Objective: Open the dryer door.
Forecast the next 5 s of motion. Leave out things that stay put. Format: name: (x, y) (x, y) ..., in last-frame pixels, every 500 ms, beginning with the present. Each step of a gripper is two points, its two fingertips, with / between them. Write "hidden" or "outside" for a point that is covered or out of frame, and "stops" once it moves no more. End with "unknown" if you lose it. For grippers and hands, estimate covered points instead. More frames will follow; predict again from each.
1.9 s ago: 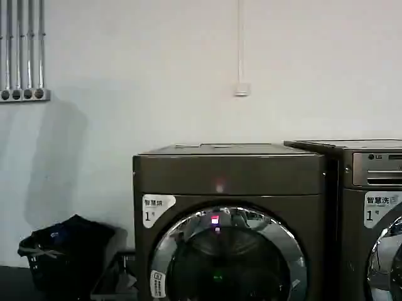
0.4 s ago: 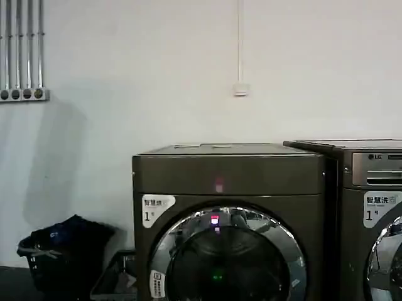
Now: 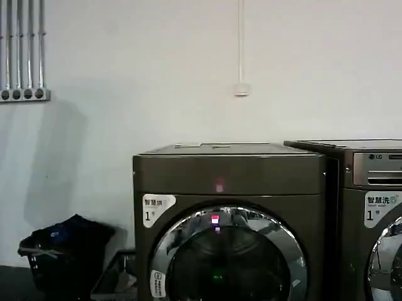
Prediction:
right gripper: outside (352, 263)/(389, 248) (276, 282)/(305, 272) outside outside outside outside outside outside outside outside

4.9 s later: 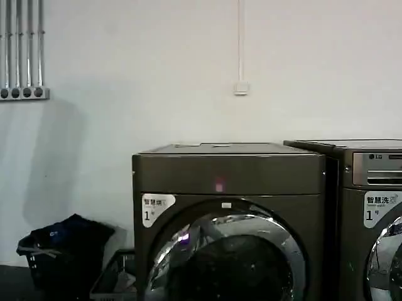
round chrome-rimmed dryer door: (227, 273) (226, 275) (231, 277) (234, 278) (236, 278) (238, 278) (239, 278) (241, 279) (243, 279) (253, 280) (276, 281)

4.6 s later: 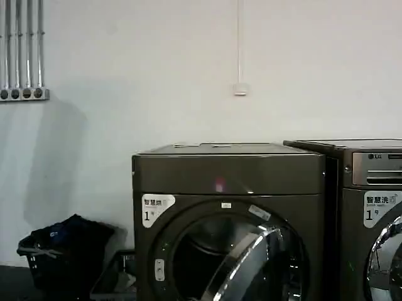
round chrome-rimmed dryer door: (256, 280) (281, 281) (307, 282) (333, 283) (353, 283) (360, 282) (362, 281) stops

